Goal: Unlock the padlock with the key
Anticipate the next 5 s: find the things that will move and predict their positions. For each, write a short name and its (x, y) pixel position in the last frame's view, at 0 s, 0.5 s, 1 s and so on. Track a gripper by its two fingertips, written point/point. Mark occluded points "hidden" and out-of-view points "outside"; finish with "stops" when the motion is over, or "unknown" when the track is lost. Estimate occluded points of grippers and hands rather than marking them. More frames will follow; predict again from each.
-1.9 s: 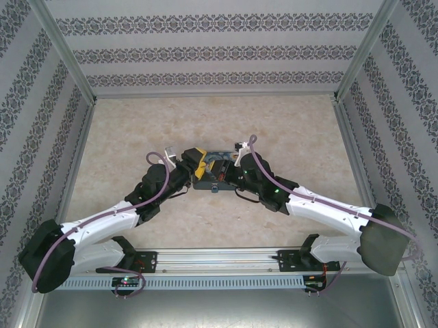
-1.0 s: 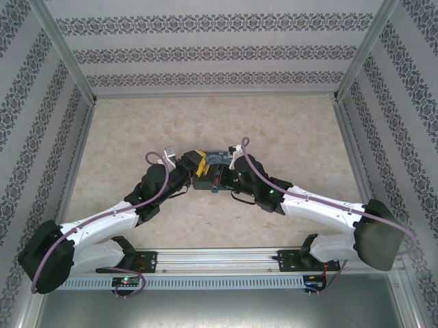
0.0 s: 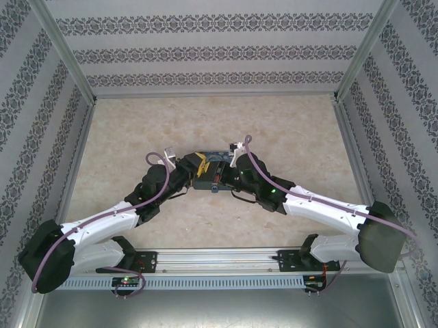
small keys on a ring: (206, 169) (206, 169) (206, 169) (208, 168) (208, 168) (207, 167) (207, 166) (206, 165) (206, 164) (205, 164) (209, 194)
robot's right gripper: (206, 167)/(206, 167) (206, 167)/(206, 167) (206, 167)/(206, 167) (206, 165)/(211, 167) (227, 157)/(232, 161) (212, 162)/(217, 166) (207, 159)/(210, 162) (205, 158)/(207, 160) (204, 157)/(205, 159) stops

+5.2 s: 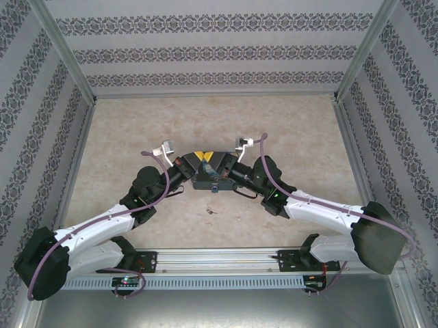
small padlock: (203, 159) (192, 170) hidden hidden hidden hidden hidden hidden hidden hidden hidden
robot's left gripper: (203, 154)/(203, 154) (183, 176)/(190, 167) (164, 188)/(174, 171) (163, 188)/(173, 170) (165, 191)/(175, 172) (169, 189)/(179, 171) stops
robot's right gripper: (205, 155)/(206, 156) (217, 184)/(223, 186) (203, 209)/(213, 204) (207, 216)/(215, 210) (207, 211)/(207, 211) (209, 208)/(209, 208) (207, 209)/(207, 209) (207, 218)/(208, 218) (205, 215)/(215, 210) stops

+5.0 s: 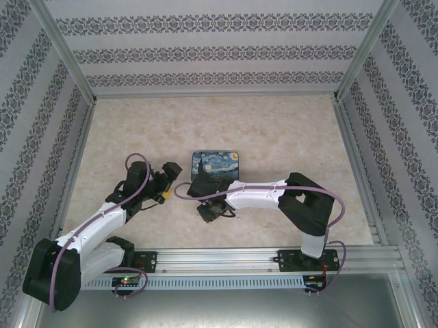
small padlock: hidden hidden hidden hidden hidden hidden hidden hidden (210, 158) (213, 150) (215, 145)
small keys on a ring: hidden hidden hidden hidden (204, 211) (204, 209) (204, 208) (204, 208) (220, 175) (218, 160) (216, 150)
robot's left gripper: (171, 188)/(181, 170) (171, 187)/(181, 170) (172, 187)/(182, 170) (173, 188)/(183, 170) (185, 192)/(195, 179) (198, 197)/(205, 189) (202, 196)/(205, 192) (204, 194)/(205, 194) (208, 170)/(208, 169) (213, 146)/(213, 146) (211, 136)/(211, 136)
robot's right gripper: (207, 215)/(213, 211) (202, 210)/(202, 209) (204, 211)/(204, 211) (207, 209)/(207, 209) (205, 205)/(206, 205) (205, 203)/(206, 203) (205, 203)/(206, 203) (205, 203)/(205, 202) (216, 185)/(227, 184) (220, 149)/(226, 154) (216, 141)/(218, 146)

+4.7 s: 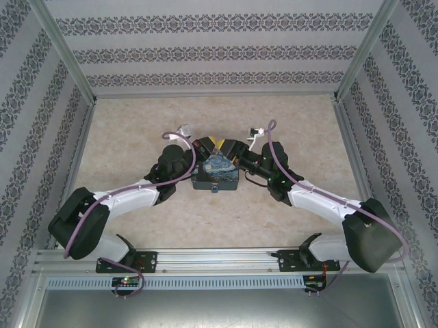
small keys on a ring: (217, 150) (216, 150) (215, 149) (214, 149) (216, 151) (221, 154) (222, 157) (220, 158) stops
robot's left gripper: (214, 139)/(214, 139) (210, 135)/(210, 135) (211, 135)/(212, 135) (212, 134)/(212, 134) (213, 135)/(213, 135) (206, 144)/(210, 136) (186, 173)/(204, 167) (195, 196)/(211, 197) (204, 193)/(217, 196) (208, 187)/(220, 190) (218, 184)/(228, 187)
robot's right gripper: (218, 144)/(223, 149) (215, 140)/(217, 144) (215, 139)/(215, 142) (214, 142)/(215, 144) (216, 144)/(216, 144) (220, 146)/(220, 146) (225, 149)/(225, 150) (218, 150)/(218, 150) stops

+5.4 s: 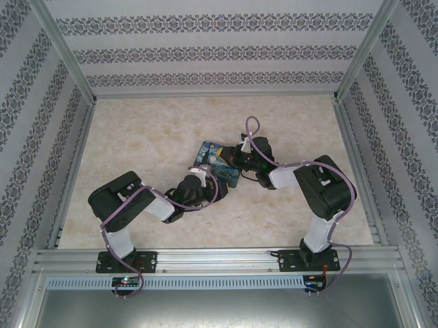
small keys on a ring: (218, 159) (218, 158) (218, 158) (218, 158) (218, 158) (218, 158) (226, 159) (238, 179) (240, 193) (234, 194) (229, 195)
robot's left gripper: (218, 185)/(227, 185) (218, 182)/(226, 180) (217, 184)/(224, 181) (218, 185)/(224, 182) (217, 183)/(223, 181) (217, 183)/(221, 181) (219, 182)/(219, 181) (212, 181)/(212, 181) (214, 185)/(214, 185) (214, 186)/(215, 186) (213, 183)/(213, 183)
robot's right gripper: (218, 153)/(218, 153) (219, 152)/(219, 153) (219, 152)/(219, 153) (218, 152)/(219, 152) (218, 152)/(219, 152) (218, 152)/(219, 152) (225, 151)/(225, 151) (238, 174)/(238, 174) (240, 197)/(240, 197) (230, 199)/(231, 199) (228, 191)/(229, 192)

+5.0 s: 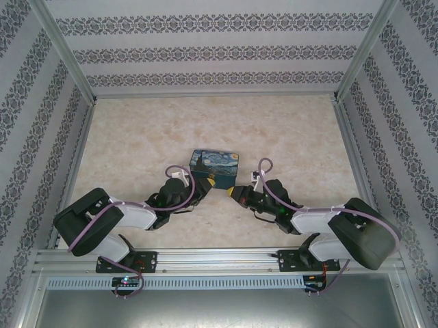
blue Starry Night tin box: (214, 169) (213, 169) (213, 169) (213, 168) (213, 167) (210, 163) (209, 162) stops
small padlock: (211, 177) (211, 177) (211, 176) (212, 174) (212, 172) (209, 165) (209, 163) (210, 164) (211, 165) (209, 164) (207, 163)
small keys on a ring: (229, 195) (224, 193) (219, 190) (219, 188) (220, 187) (218, 180) (219, 178) (219, 178) (219, 178) (218, 177) (216, 176)
robot's left gripper: (213, 183)/(213, 183) (212, 183)/(212, 182) (212, 183)/(212, 182) (212, 182)/(212, 182) (214, 180)/(214, 179) (213, 173)/(213, 173) stops
robot's right gripper: (228, 191)/(229, 191) (220, 186)/(220, 186) (219, 186)/(219, 186) (219, 185)/(219, 185) (220, 181)/(220, 181) (218, 174)/(219, 174) (219, 171)/(219, 171) (221, 172)/(221, 172) (220, 172)/(220, 173) (218, 172)/(218, 172) (216, 168)/(217, 172)

